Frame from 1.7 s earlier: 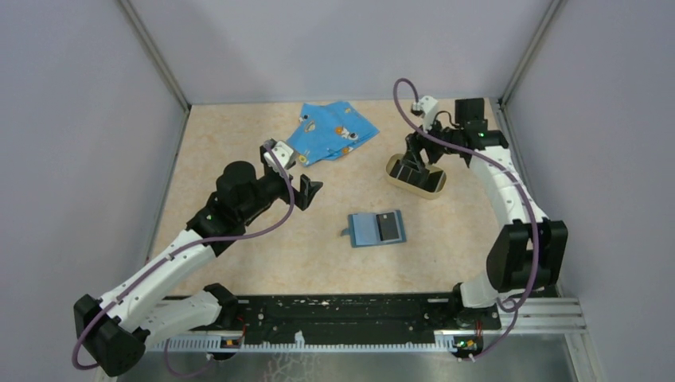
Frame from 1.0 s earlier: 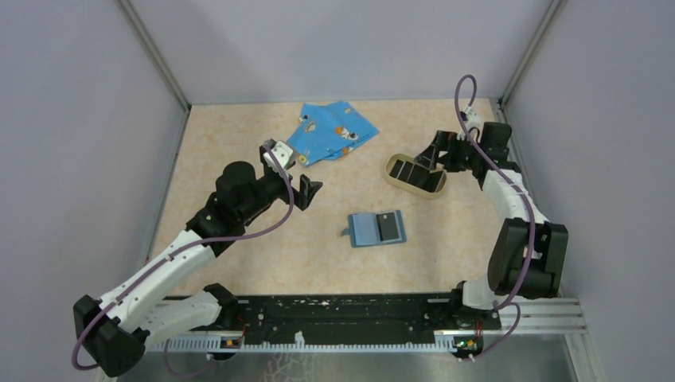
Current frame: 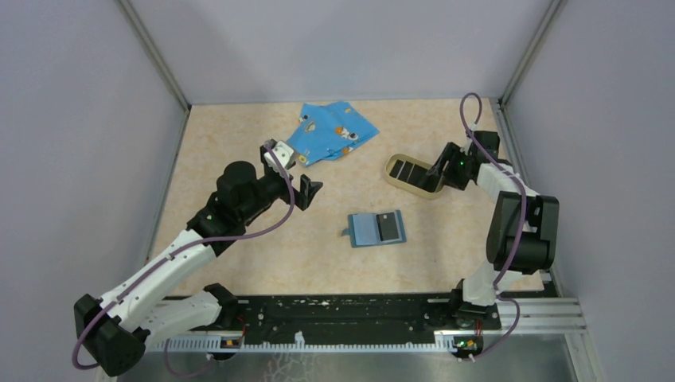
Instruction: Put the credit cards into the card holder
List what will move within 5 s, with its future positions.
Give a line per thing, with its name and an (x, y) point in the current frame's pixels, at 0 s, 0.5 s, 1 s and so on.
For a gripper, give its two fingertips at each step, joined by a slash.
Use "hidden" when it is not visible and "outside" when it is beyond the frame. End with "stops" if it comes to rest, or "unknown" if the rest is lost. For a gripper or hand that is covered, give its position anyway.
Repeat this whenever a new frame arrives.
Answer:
robot's right gripper: (429, 173)/(443, 181) (427, 173)/(440, 182) (425, 174)/(438, 183) (424, 174)/(437, 183) (424, 177)/(433, 184) (425, 177)/(433, 183) (429, 176)/(436, 182) (435, 176)/(439, 180) (442, 176)/(443, 178) (444, 177)/(444, 178) (448, 181)/(448, 181)

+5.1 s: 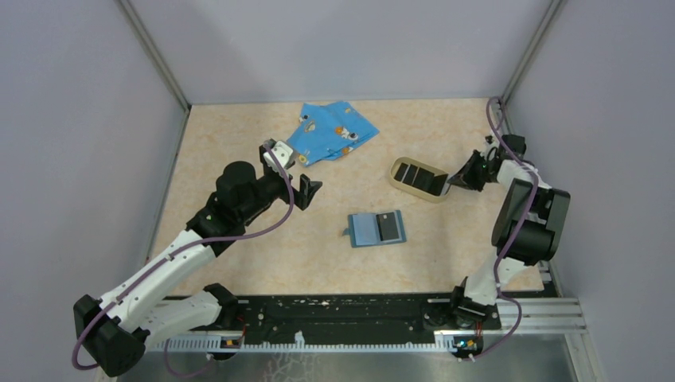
silver card with black stripe: (446, 185) (458, 184) (457, 176) (429, 171) (394, 186) (384, 209) (381, 213) (379, 216) (375, 220) (364, 230) (356, 246)
robot's left gripper: (295, 162)/(320, 181) (295, 162)/(320, 181) (295, 162)/(320, 181) (312, 173)/(331, 195) (330, 220)/(338, 238) (350, 239)/(357, 262) (355, 243)/(364, 264) (366, 239)/(374, 258) (374, 227)/(378, 236) (360, 240)/(360, 240) (352, 254)/(352, 254)
robot's right gripper: (450, 181)/(450, 182) (467, 179)/(467, 179) (466, 167)/(467, 167) (430, 164)/(430, 164) (397, 180)/(397, 180) (388, 201)/(388, 201) (385, 206)/(385, 206) (383, 208)/(383, 208) (378, 212)/(378, 212) (377, 224)/(376, 214) (381, 235)/(379, 218)

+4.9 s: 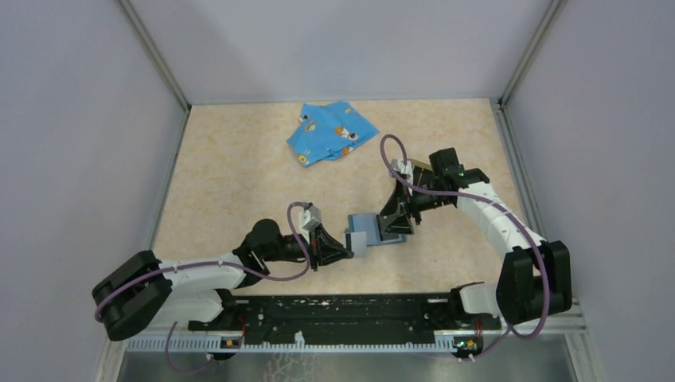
silver card with black stripe: (356, 245) (356, 251) (357, 249) (361, 246) (361, 245) (360, 246) (368, 236) (378, 228) (384, 229) stops
robot's left gripper: (353, 253)/(353, 253) (352, 259)/(352, 259) (353, 256)/(353, 256) (356, 256)/(356, 256) (357, 252)/(357, 252) (356, 253)/(356, 253) (344, 242)/(354, 258) (341, 246)/(348, 252) (370, 233)/(373, 235) (361, 243)/(364, 244) (360, 242)/(362, 243)
robot's right gripper: (381, 232)/(380, 215) (379, 244)/(375, 226) (377, 246)/(374, 228) (367, 249)/(363, 237) (365, 249)/(363, 243) (364, 244)/(364, 243) (370, 236)/(370, 235) (390, 224)/(390, 224) (393, 227)/(393, 227) (392, 227)/(392, 227) (390, 221)/(391, 221)

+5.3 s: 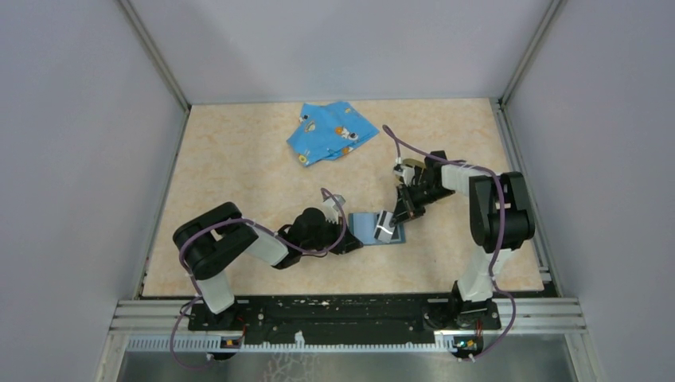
robot's left gripper: (360, 242)/(361, 243) (361, 241)/(362, 242) (361, 240)/(362, 241) (361, 240)/(362, 240) (361, 239)/(362, 240) (360, 238)/(361, 239) (358, 237)/(362, 239) (351, 224)/(363, 231) (350, 225)/(364, 233) (362, 229)/(378, 237) (387, 226)/(400, 231)
robot's right gripper: (390, 225)/(391, 225) (388, 230)/(389, 230) (386, 228)/(387, 228) (384, 226)/(385, 227) (381, 224)/(385, 225) (380, 223)/(384, 224) (377, 221)/(381, 222) stops

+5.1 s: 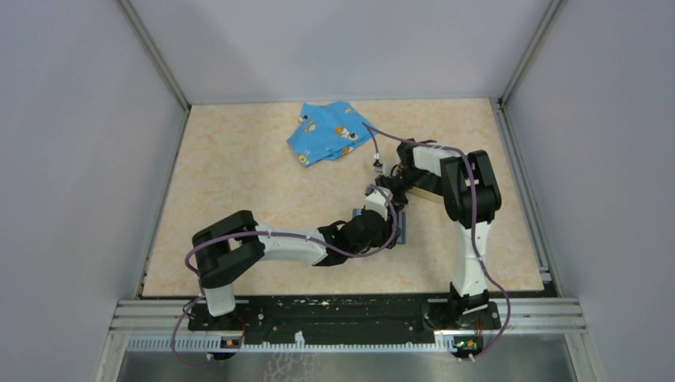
robot's left gripper: (389, 226)/(401, 230) (389, 223)/(402, 226) (382, 223)/(396, 225) (374, 222)/(390, 223) (374, 223)/(389, 227) (386, 223)/(386, 223) (379, 223)/(379, 223) (376, 222)/(380, 223) (361, 234)/(373, 242) (319, 220)/(341, 228) (317, 222)/(337, 229)
robot's right gripper: (375, 219)/(379, 220) (375, 219)/(379, 220) (375, 219)/(379, 219) (374, 218)/(378, 219) (373, 217)/(378, 218) (373, 217)/(378, 218) (373, 217)/(378, 218) (373, 216)/(379, 217) (384, 206)/(391, 206) (388, 192)/(393, 186) (380, 208)/(382, 199)

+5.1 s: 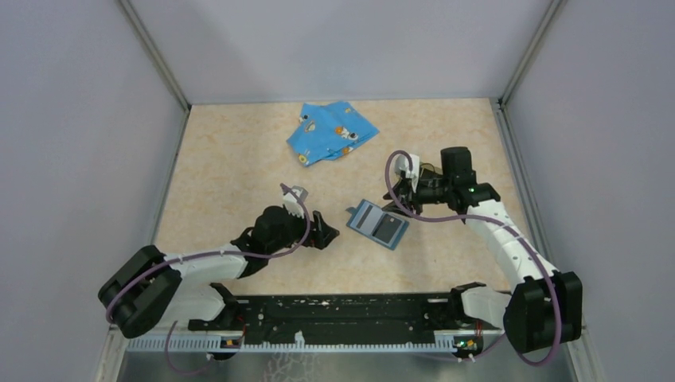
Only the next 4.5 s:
robot's left gripper: (317, 224)/(338, 230) (330, 218)/(347, 220) (344, 216)/(350, 218) (351, 220)/(351, 220) (353, 230)/(353, 230) (335, 232)/(340, 234) (319, 221)/(333, 229) (338, 219)/(348, 225) (350, 219)/(357, 222) (356, 220)/(364, 222)
robot's right gripper: (382, 207)/(383, 198) (382, 209)/(382, 208) (378, 224)/(378, 224) (378, 225)/(379, 224) (378, 222)/(378, 222) (378, 217)/(378, 216) (379, 217)/(379, 216) (380, 221)/(380, 220) stops

